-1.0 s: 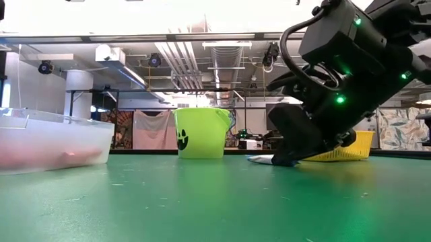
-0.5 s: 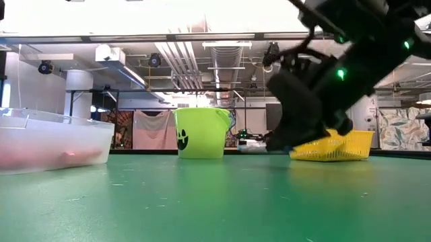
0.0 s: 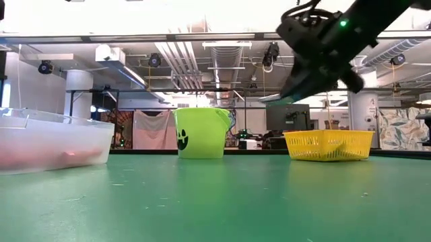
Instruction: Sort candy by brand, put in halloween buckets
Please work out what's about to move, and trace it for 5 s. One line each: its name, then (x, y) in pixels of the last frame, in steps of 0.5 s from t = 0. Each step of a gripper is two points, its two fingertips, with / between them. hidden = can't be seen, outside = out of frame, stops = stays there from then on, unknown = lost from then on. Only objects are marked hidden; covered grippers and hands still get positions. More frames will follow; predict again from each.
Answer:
white and blue candy packet: (277, 99) (325, 106) hidden hidden hidden hidden hidden hidden hidden hidden hidden
robot's left gripper: outside outside outside outside outside outside (122, 12)/(118, 5) (108, 32)/(104, 26) (111, 43)/(107, 38) (113, 63)/(110, 60) (114, 67)/(111, 64)
robot's right gripper: (280, 99)/(286, 102) (329, 104)/(337, 106) (329, 110)/(348, 112) (262, 38)/(270, 53) outside outside (254, 4)/(247, 15) (328, 1)/(315, 13) (364, 19)/(344, 28) (369, 33)/(346, 46) (368, 30)/(346, 50)

